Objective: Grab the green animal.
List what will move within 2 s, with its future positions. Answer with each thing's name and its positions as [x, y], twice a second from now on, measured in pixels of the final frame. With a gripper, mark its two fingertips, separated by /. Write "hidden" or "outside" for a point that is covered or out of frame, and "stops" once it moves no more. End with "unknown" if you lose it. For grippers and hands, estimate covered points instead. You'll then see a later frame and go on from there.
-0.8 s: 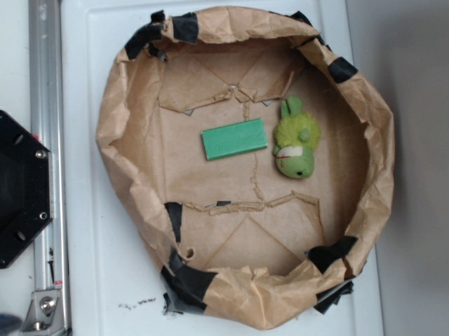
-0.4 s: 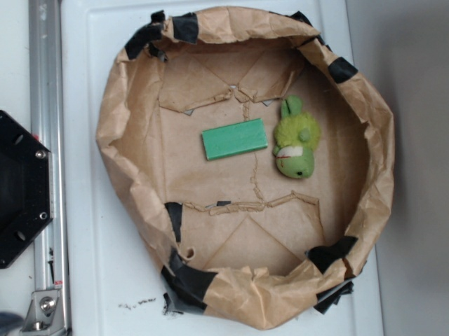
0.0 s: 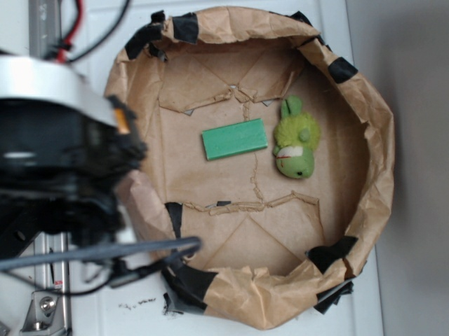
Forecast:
green plush animal: [296, 139] [296, 139] [296, 139] [271, 143] [245, 147]
green rectangular block: [234, 139] [234, 139] [234, 139] [222, 136] [210, 133]
black robot gripper: [60, 186]/[119, 178] [182, 168]/[230, 155] [249, 133]/[289, 116] [240, 134]/[272, 132] [232, 136]/[256, 149]

